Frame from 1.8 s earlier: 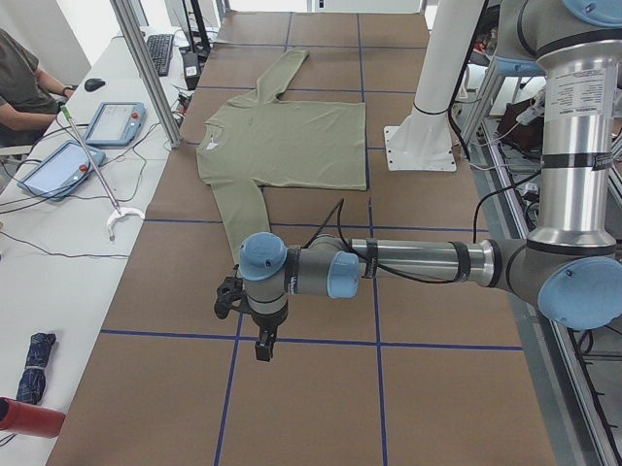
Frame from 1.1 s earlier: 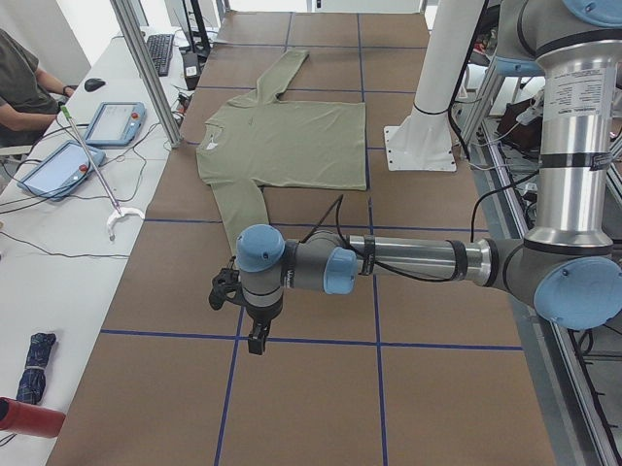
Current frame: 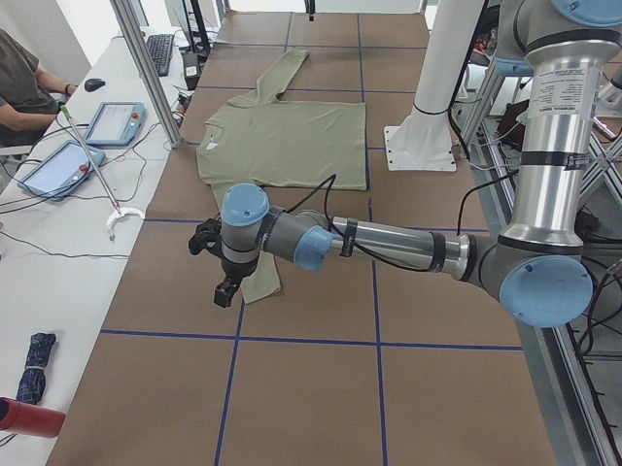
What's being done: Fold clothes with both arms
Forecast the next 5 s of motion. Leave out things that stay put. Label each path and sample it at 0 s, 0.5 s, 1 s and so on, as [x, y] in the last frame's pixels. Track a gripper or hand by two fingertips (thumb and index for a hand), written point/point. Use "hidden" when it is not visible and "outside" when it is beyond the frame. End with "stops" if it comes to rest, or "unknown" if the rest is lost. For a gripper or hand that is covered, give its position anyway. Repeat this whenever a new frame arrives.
human hand on the left: outside outside outside outside outside outside outside outside [28, 142]/[26, 152] [30, 128]/[32, 138] [45, 125]/[43, 136]
robot's left gripper: [227, 303]/[247, 276] [226, 302]/[246, 275] [225, 301]/[246, 274] [225, 300]/[246, 273] [225, 298]/[246, 271] [225, 296]/[246, 269] [224, 295]/[245, 268] [224, 292]/[245, 266] [223, 287]/[245, 262] stops
robot's right gripper: [312, 23]/[308, 15] [302, 34]/[298, 27] [298, 41]/[295, 33] [298, 50]/[294, 42] [298, 53]/[296, 45] [300, 54]/[297, 46] [301, 56]/[298, 48] [302, 57]/[299, 49] stops

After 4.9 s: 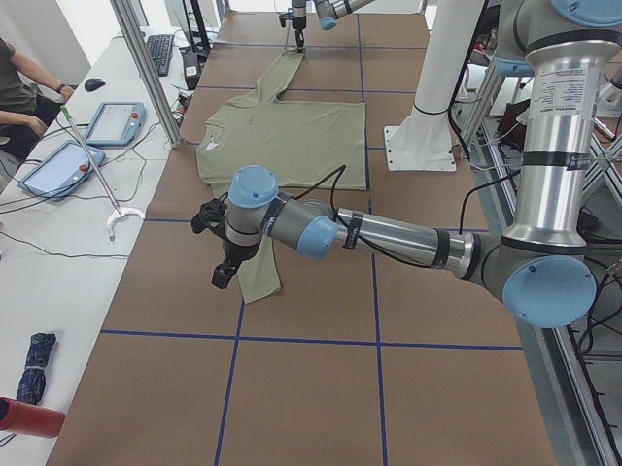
human hand on the left: [45, 125]/[43, 136] outside outside outside outside outside [64, 71]/[72, 78] [69, 76]/[77, 84] [70, 78]/[78, 85] [71, 79]/[78, 85] [71, 84]/[77, 90]
human hand on the right: [72, 94]/[75, 100] outside outside outside outside outside [74, 89]/[77, 95] [69, 81]/[75, 86] stops
robot's left gripper: [223, 285]/[245, 260] [224, 286]/[246, 261] [225, 287]/[246, 261] [225, 288]/[247, 262] [226, 292]/[247, 266] [227, 294]/[248, 268] [227, 295]/[248, 268] [227, 295]/[248, 268] [227, 295]/[247, 268] [231, 291]/[244, 263] [243, 284]/[249, 256]
robot's right gripper: [300, 54]/[300, 54] [297, 49]/[296, 49] [283, 52]/[283, 52] [268, 76]/[268, 75] [269, 105]/[268, 105] [278, 132]/[278, 131] [279, 142]/[278, 141] [282, 150]/[280, 147] [286, 159]/[281, 149] [283, 145]/[280, 133] [276, 97]/[277, 85]

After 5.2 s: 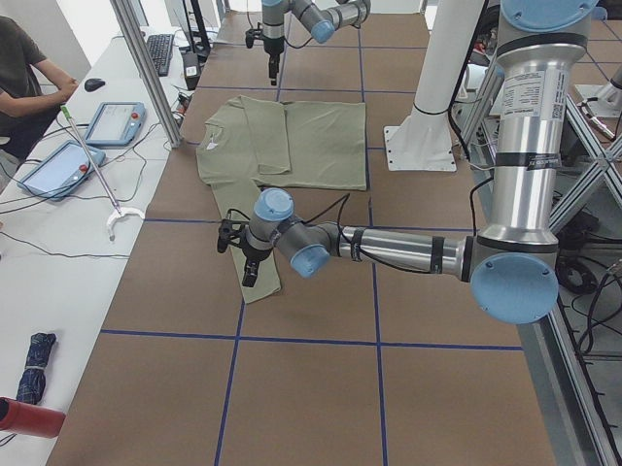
human hand on the left: [71, 86]/[77, 91] [64, 69]/[71, 77] [72, 76]/[79, 81] [74, 81]/[81, 84] [74, 82]/[81, 84] [74, 82]/[81, 84] [74, 82]/[81, 84] [81, 84]/[91, 81] [88, 87]/[99, 81] [93, 89]/[103, 84] [95, 90]/[105, 85]
human hand on the right: [72, 84]/[78, 88] [72, 88]/[76, 95] [72, 82]/[78, 88] [73, 82]/[79, 87] [73, 83]/[79, 87] [73, 83]/[79, 87] [73, 83]/[79, 87] [79, 78]/[89, 79] outside outside outside
robot's left gripper: [248, 285]/[252, 258] [265, 296]/[264, 270] [260, 301]/[259, 276] [258, 304]/[257, 279] [260, 305]/[260, 280] [262, 307]/[261, 282] [262, 307]/[261, 283] [262, 304]/[261, 286] [263, 303]/[262, 285] [263, 299]/[262, 287] [262, 289]/[262, 287]
robot's right gripper: [275, 81]/[277, 69] [285, 56]/[286, 44] [288, 53]/[289, 42] stops

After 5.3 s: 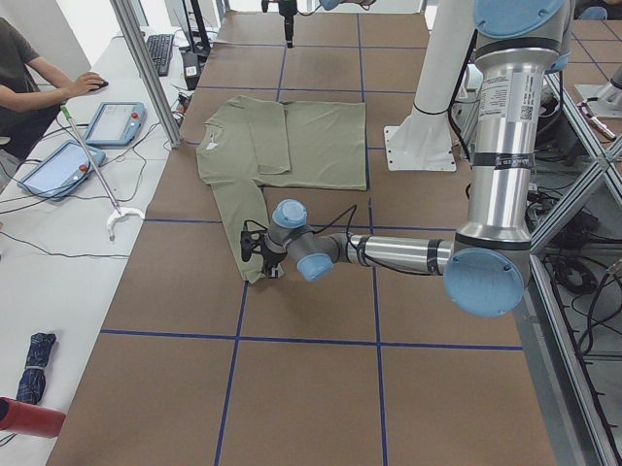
olive green long-sleeved shirt: [274, 159] [275, 156] [277, 152] [279, 146] [280, 144] stops
robot's left gripper: [265, 272]/[265, 270] [249, 209]/[249, 208] [241, 157]/[241, 156] [252, 109]/[252, 108] [278, 97]/[278, 96] [286, 95]/[286, 94] [289, 95]/[289, 94] [299, 92]/[298, 82] [296, 108]/[294, 89] [291, 127]/[292, 108] [289, 155]/[295, 137]
robot's right gripper: [291, 50]/[292, 39] [297, 46]/[298, 35] [299, 39]/[300, 27] [302, 33]/[302, 22] [302, 33]/[303, 22] [302, 34]/[303, 22] [302, 34]/[303, 23] [302, 34]/[303, 22] [301, 35]/[301, 24] [301, 45]/[302, 35] [316, 69]/[318, 60]

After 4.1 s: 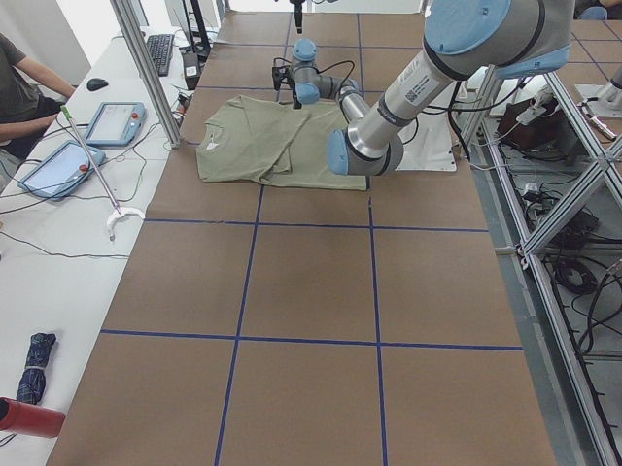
robot's left gripper: [295, 111]/[292, 92] [289, 133]/[291, 115] [290, 158]/[296, 140] [293, 169]/[300, 150] [294, 166]/[301, 147] [295, 166]/[301, 147] [295, 165]/[302, 146] [295, 163]/[302, 144] [295, 163]/[302, 144] [304, 169]/[308, 149] [344, 174]/[341, 155]
robot's right gripper: [300, 36]/[300, 25] [302, 49]/[303, 39] [322, 76]/[324, 67] [350, 102]/[351, 91] [359, 108]/[360, 97] [361, 110]/[362, 100] [361, 111]/[362, 102] [362, 111]/[362, 104] [362, 108]/[362, 107] [362, 105]/[362, 105] [361, 103]/[361, 102]

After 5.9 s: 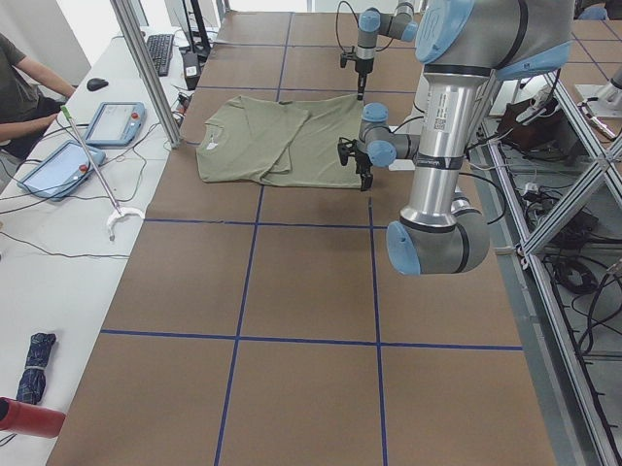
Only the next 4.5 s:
olive green long-sleeved shirt: [282, 141] [282, 141] [282, 141] [282, 140] [283, 140] [285, 139] [292, 136] [301, 135] [307, 136] [300, 140]
robot's left gripper: [363, 191]/[358, 175] [364, 192]/[360, 178] [364, 191]/[361, 179] [365, 192]/[362, 181] [365, 189]/[363, 184] [364, 177]/[364, 176] [370, 159]/[369, 158] [394, 143]/[394, 142] [395, 139]/[394, 138] [351, 140]/[351, 139]
robot's right gripper: [360, 101]/[360, 101] [360, 101]/[360, 101] [359, 101]/[359, 100] [358, 100]/[358, 99] [358, 100]/[358, 99] [357, 97]/[357, 97] [361, 87]/[361, 87] [379, 79]/[379, 78] [370, 77]/[371, 77] [335, 77]/[335, 76]

